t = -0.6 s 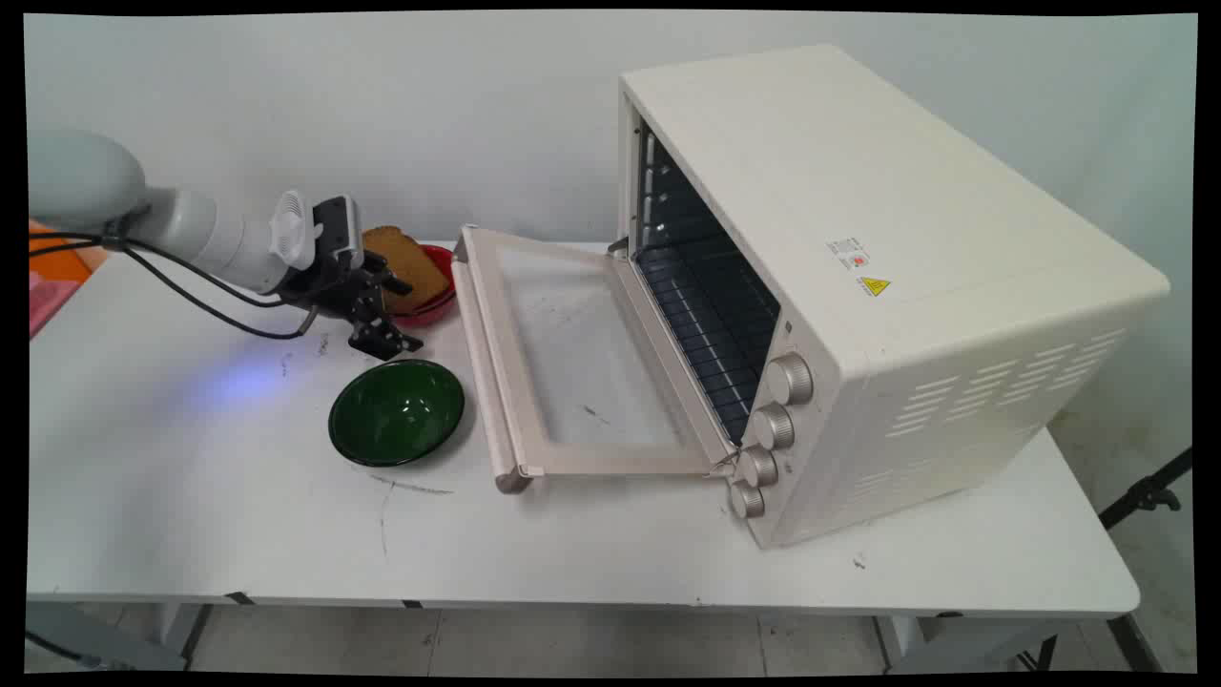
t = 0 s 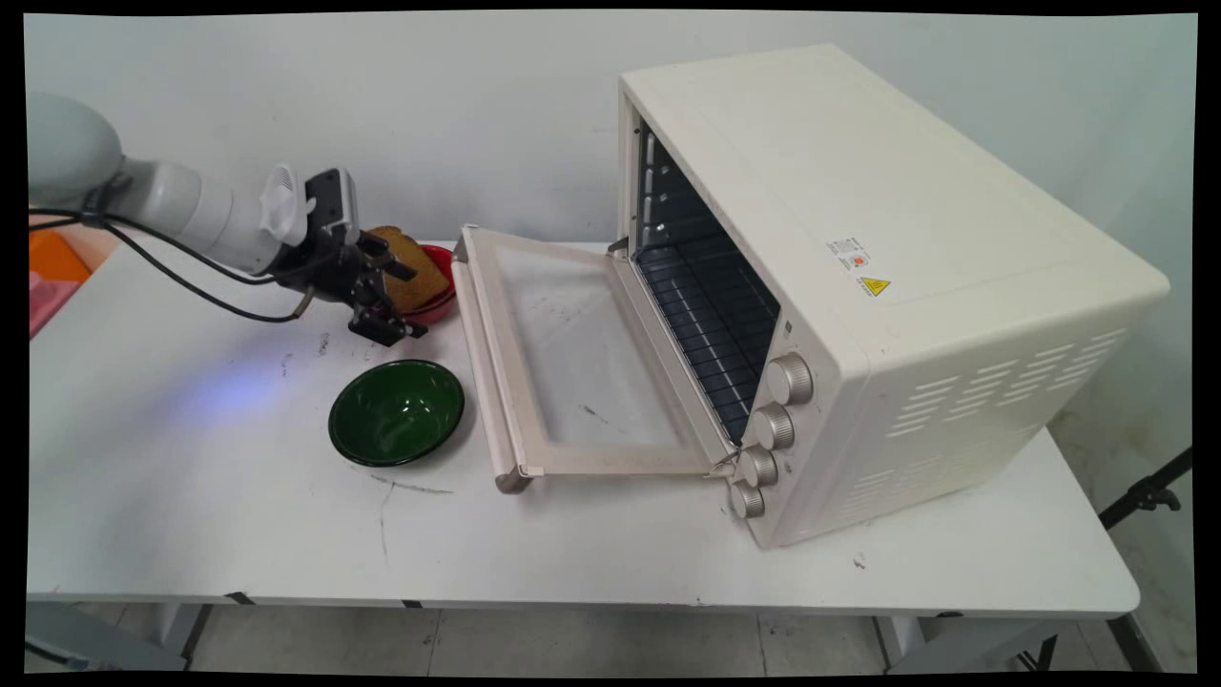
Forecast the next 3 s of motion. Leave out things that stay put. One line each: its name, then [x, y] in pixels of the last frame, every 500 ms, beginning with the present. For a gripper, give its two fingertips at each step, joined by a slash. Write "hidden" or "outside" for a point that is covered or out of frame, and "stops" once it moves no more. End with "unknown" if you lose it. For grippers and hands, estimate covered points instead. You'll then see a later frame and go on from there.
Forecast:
glass oven door with handle: [570, 355] [570, 355] [570, 355] [571, 355] [574, 351] [587, 335] [612, 315]
black robot gripper: [424, 332]/[414, 275] [439, 343]/[432, 301] [453, 354]/[449, 327] [469, 365]/[467, 352] [488, 376]/[488, 366] [527, 341]/[525, 333] [555, 302]/[555, 292]

